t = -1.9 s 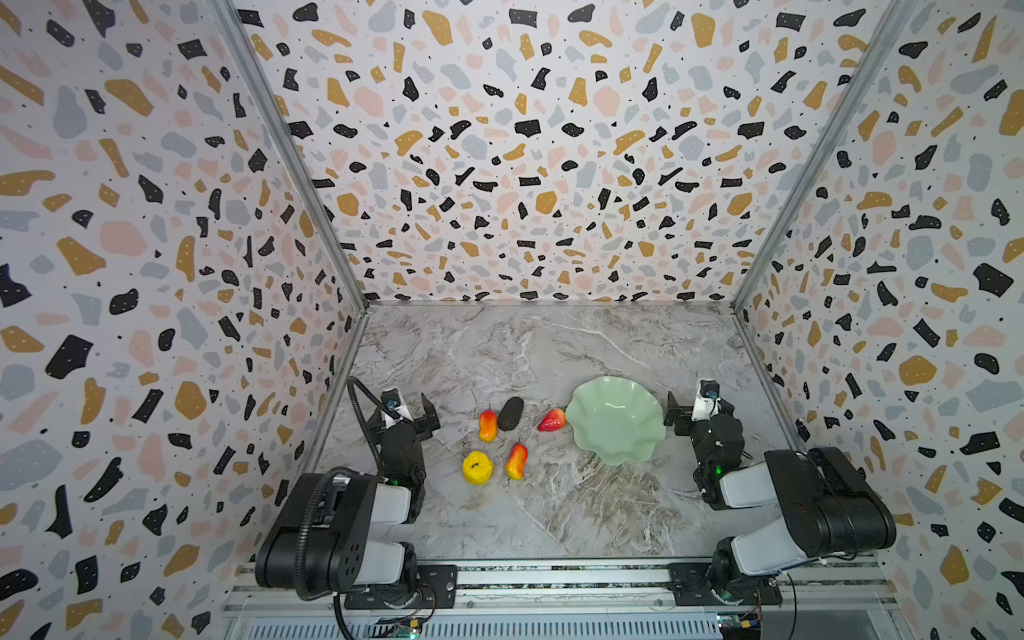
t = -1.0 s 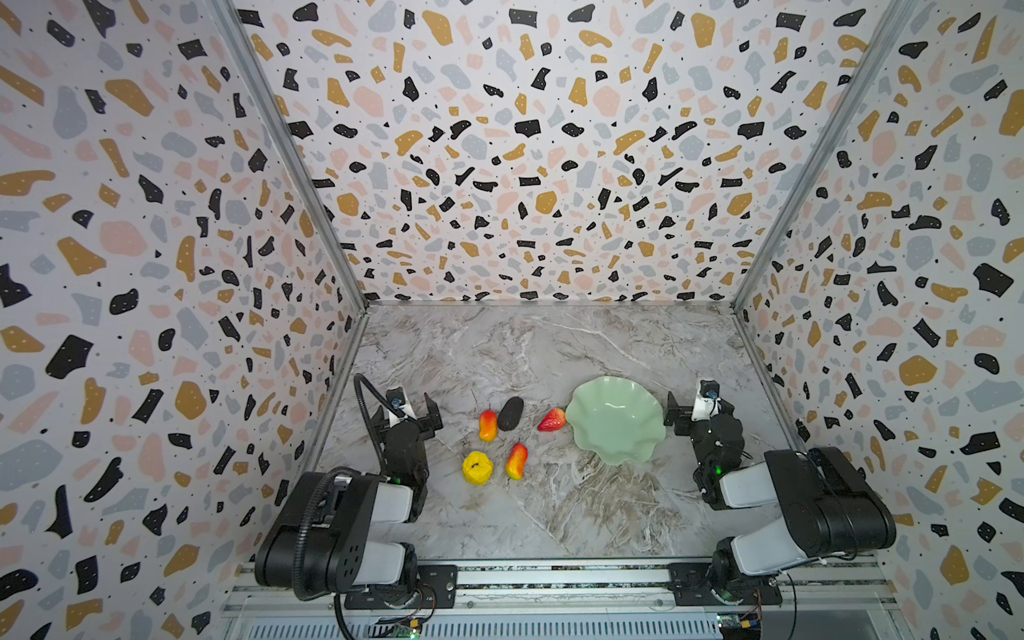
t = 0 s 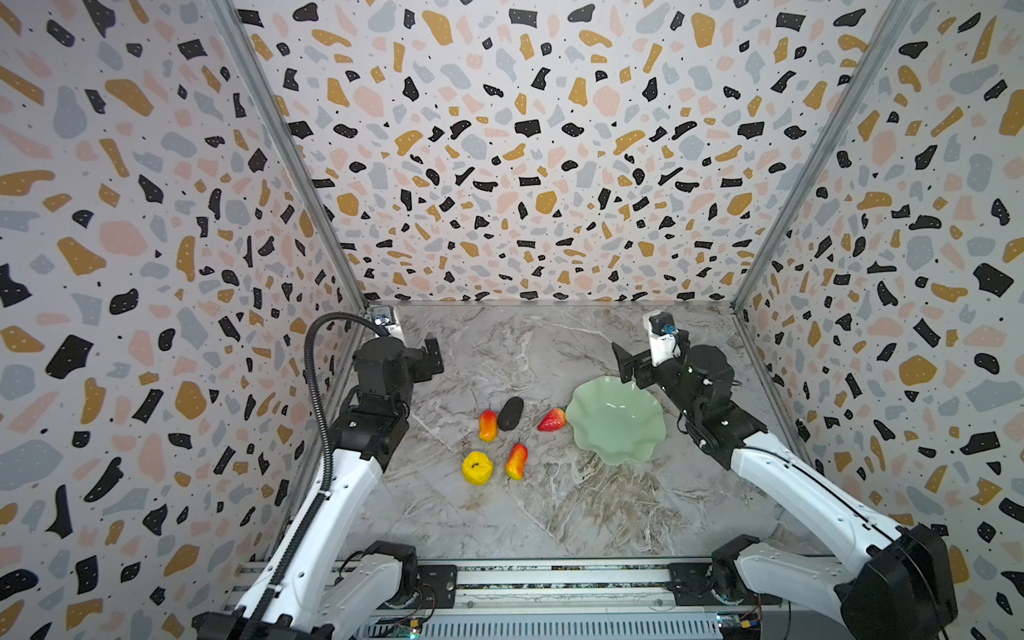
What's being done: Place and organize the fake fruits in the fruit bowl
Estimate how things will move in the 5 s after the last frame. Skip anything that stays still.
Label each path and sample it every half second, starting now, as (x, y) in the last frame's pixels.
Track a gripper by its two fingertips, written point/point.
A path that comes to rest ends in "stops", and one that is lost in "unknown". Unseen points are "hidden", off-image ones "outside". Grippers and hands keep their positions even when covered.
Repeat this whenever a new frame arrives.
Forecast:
dark avocado: (510, 413) (510, 413) (510, 413) (510, 413) (510, 413) (512, 412) (552, 386) (601, 411) (610, 421) stops
left gripper: (394, 339)/(432, 336) (421, 358)/(443, 358) (427, 338)/(442, 333) (433, 357)/(447, 352) (433, 362)/(448, 358) stops
right gripper: (614, 344)/(654, 331) (536, 403)/(558, 416) (501, 419)/(518, 427) (497, 416)/(513, 427) (498, 417)/(513, 430) (501, 415)/(515, 428) (540, 390)/(557, 404) (590, 413)/(605, 427) (599, 417)/(615, 432) (597, 413)/(616, 430) (562, 432)/(586, 441)

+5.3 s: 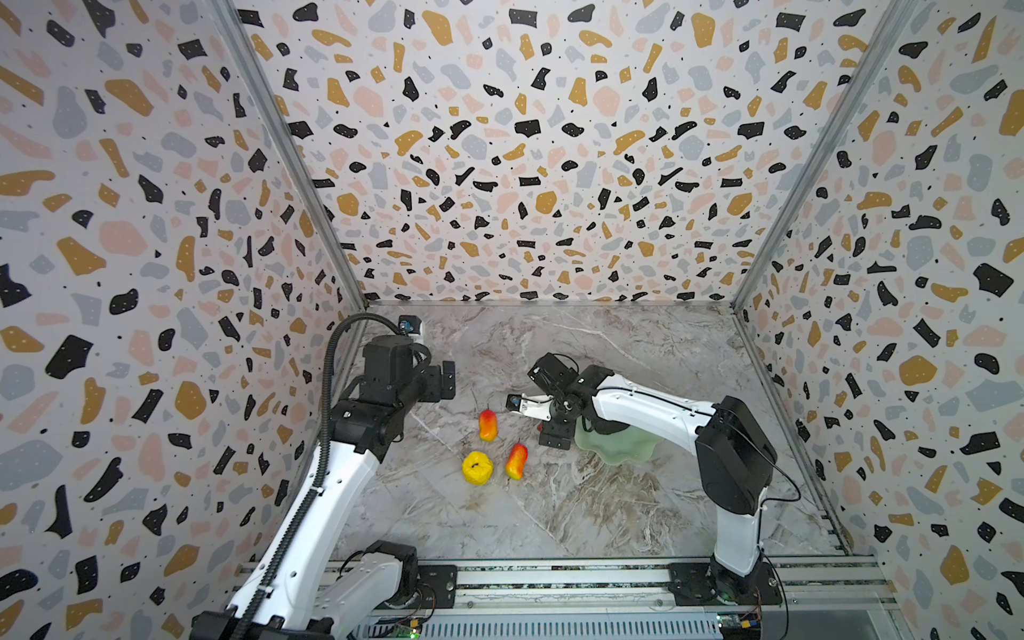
red strawberry: hidden hidden hidden (552, 421) hidden hidden (548, 411) (581, 390) hidden (624, 413) hidden
right gripper: (541, 443)/(568, 448) (536, 436)/(564, 438) (537, 430)/(565, 433) (527, 427)/(556, 431) (532, 426)/(560, 432) (538, 424)/(564, 429) (545, 416)/(568, 422) (587, 401)/(605, 412) (605, 411)/(623, 423) (582, 405)/(605, 421) (515, 451)/(539, 462)

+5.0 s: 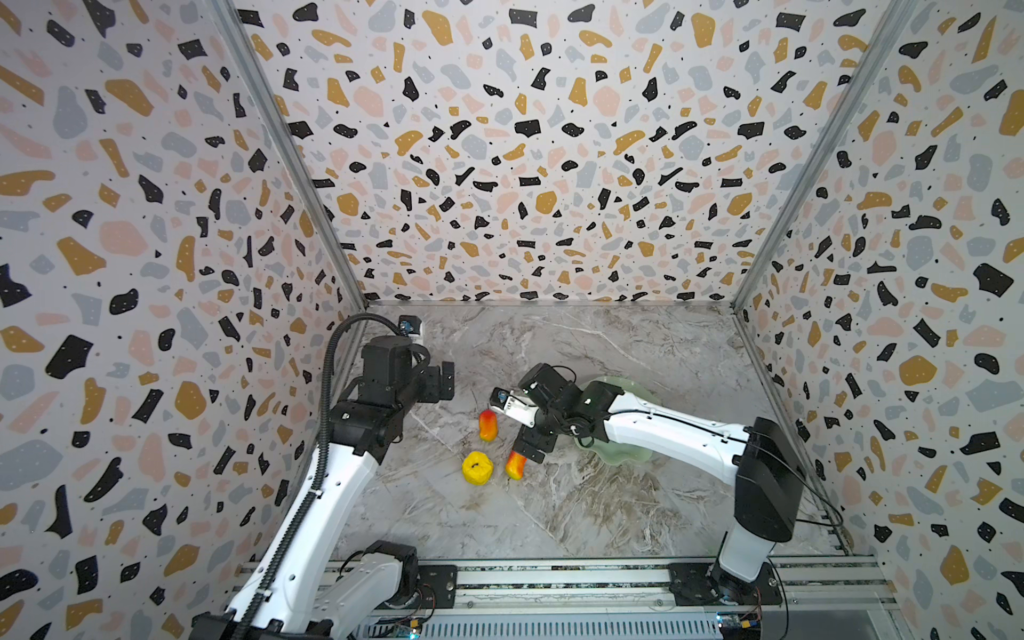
long red-orange mango: (517, 461) hidden hidden hidden hidden hidden (595, 434) (595, 434) hidden hidden (595, 434)
small red-yellow mango: (488, 426) (488, 426) (488, 426) (488, 426) (488, 426) (488, 426) (488, 426) (488, 426) hidden hidden (529, 407)
right gripper: (515, 451)/(539, 462) (506, 465)/(531, 477) (501, 475)/(526, 487) (507, 467)/(532, 480) (556, 437)/(578, 452) (577, 436)/(600, 452) (572, 432)/(595, 449) (528, 432)/(551, 449) (478, 435)/(497, 453) (474, 430)/(489, 450) (525, 415)/(538, 435)

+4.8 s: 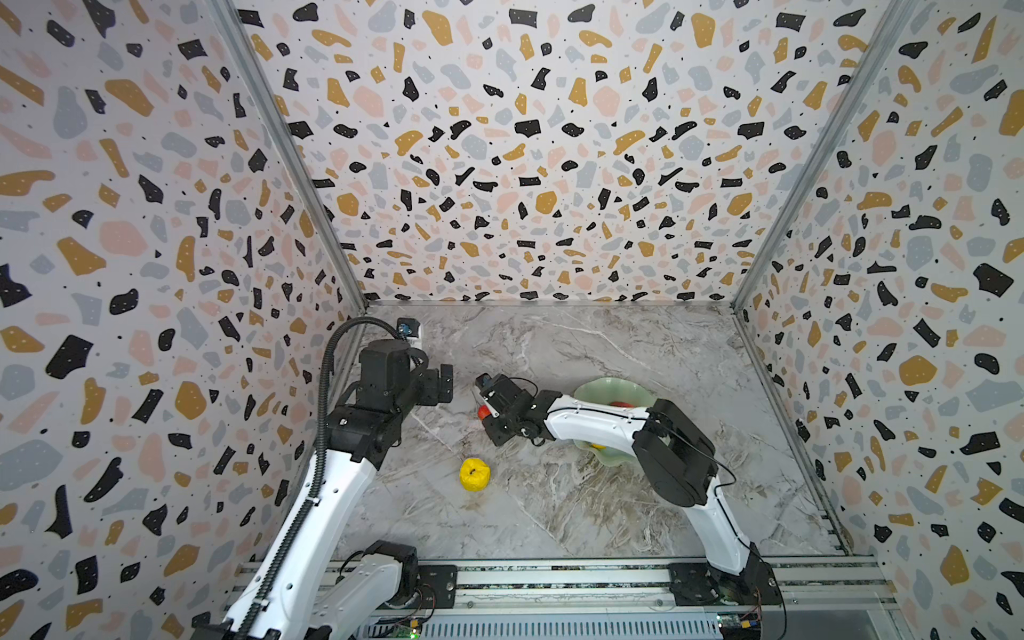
small red-yellow mango: (488, 419) (591, 389) (633, 414) (637, 437) (634, 443) (632, 446) hidden hidden hidden (634, 446) (634, 446)
yellow apple: (474, 474) (474, 474) (474, 474) (474, 474) (474, 474) (474, 474) (474, 474) (474, 474) (492, 446) (583, 395) (609, 390)
right gripper: (483, 426)/(496, 445) (589, 399)/(601, 421) (628, 423)/(639, 447) (633, 441)/(641, 466) (630, 438)/(635, 466) (582, 429)/(595, 456) (485, 477)/(509, 498) (461, 488)/(486, 501) (486, 455)/(513, 469) (576, 399)/(595, 419) (602, 390)/(617, 411)

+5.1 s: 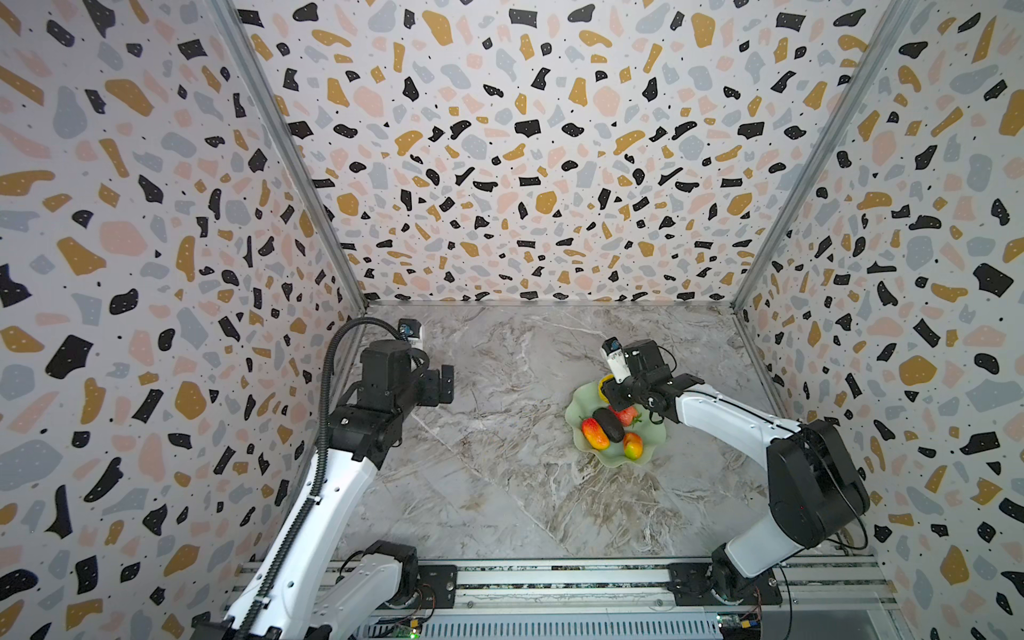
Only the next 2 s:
left gripper: (434, 370)/(448, 365) (435, 370)/(450, 365) (374, 368)/(426, 365) (376, 407)/(422, 398) (381, 404)/(424, 396)
right gripper: (603, 390)/(618, 411) (597, 392)/(618, 413) (693, 363)/(736, 368) (681, 397)/(727, 402) (673, 393)/(719, 398)

